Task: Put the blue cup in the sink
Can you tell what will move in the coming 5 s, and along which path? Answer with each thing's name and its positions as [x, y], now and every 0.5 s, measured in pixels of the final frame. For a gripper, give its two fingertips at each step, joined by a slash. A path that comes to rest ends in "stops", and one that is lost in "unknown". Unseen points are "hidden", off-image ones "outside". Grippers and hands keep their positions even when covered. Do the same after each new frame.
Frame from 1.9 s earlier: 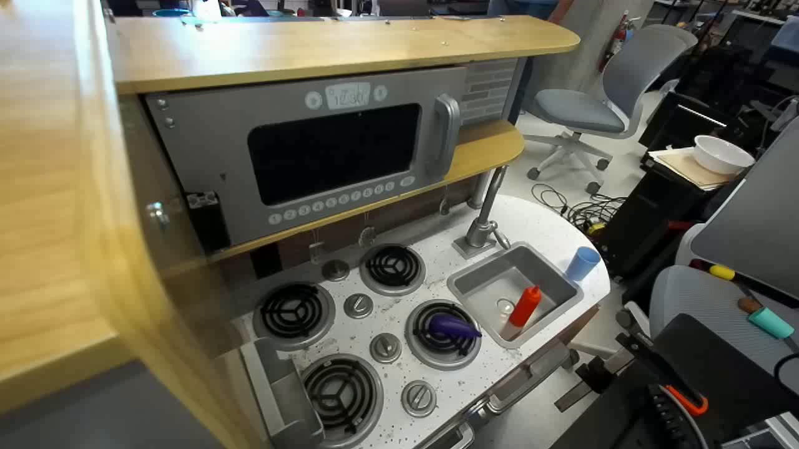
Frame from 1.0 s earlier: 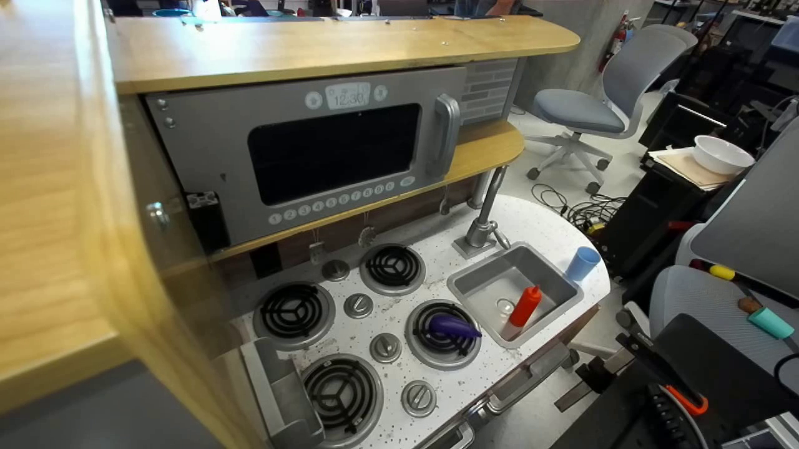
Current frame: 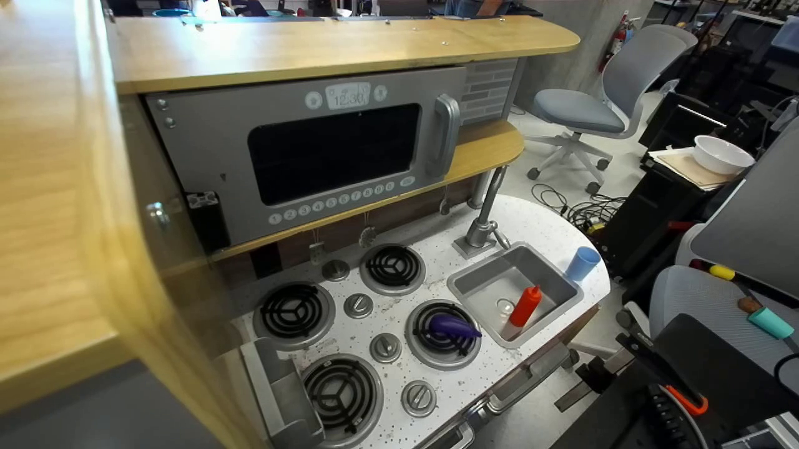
gripper: outside outside [744, 56]/[643, 45] [683, 126]/[609, 133] [676, 167]/[618, 177] [654, 207]/[606, 216] [633, 239]/[593, 251] [621, 249]/[585, 263] [606, 248]/[573, 264] [598, 247]/[567, 264] [596, 250]/[567, 268]

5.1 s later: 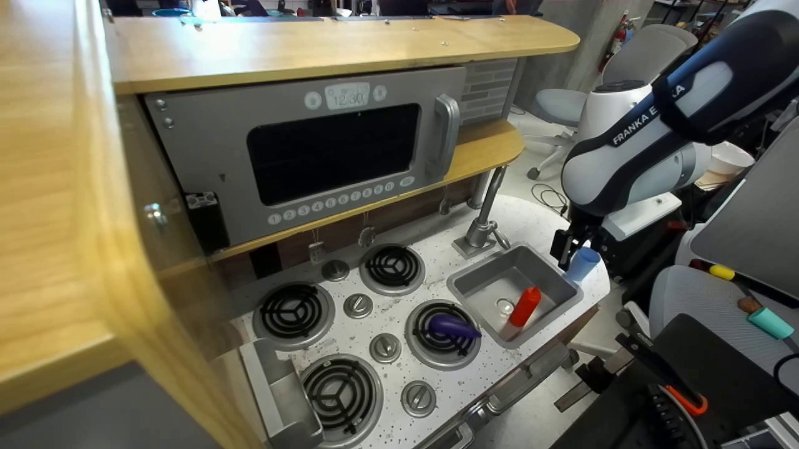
blue plastic cup: [582, 263] [582, 263] [586, 267] [578, 262] [570, 264] [561, 270] [552, 275] [536, 271] [523, 270] [518, 275] [520, 275]
gripper: [595, 250]/[566, 268] [595, 261]/[566, 280] [585, 264]/[567, 277] [574, 262]/[573, 264] [561, 259]/[560, 260] [557, 271]/[556, 272] [548, 273]/[547, 274] [529, 266]/[528, 266] [517, 269]/[516, 270] [515, 272]/[513, 273] [532, 264]/[511, 274]

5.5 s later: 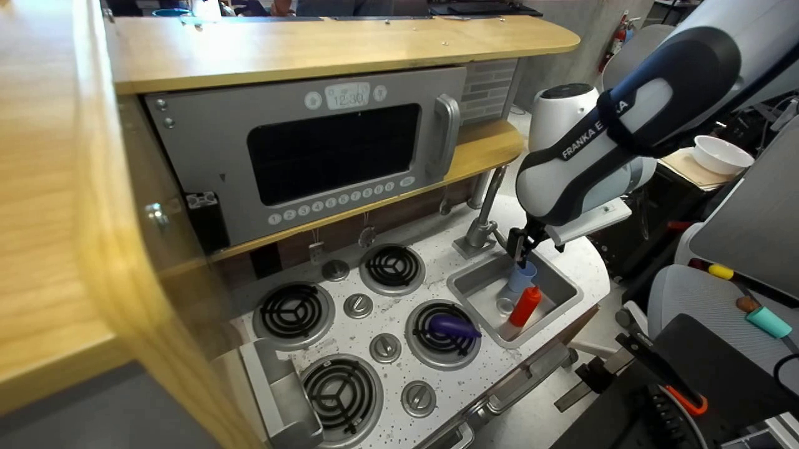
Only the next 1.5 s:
gripper: [559, 250]/[524, 265] [617, 252]/[576, 265] [671, 210]/[624, 218] [683, 207]/[634, 214]

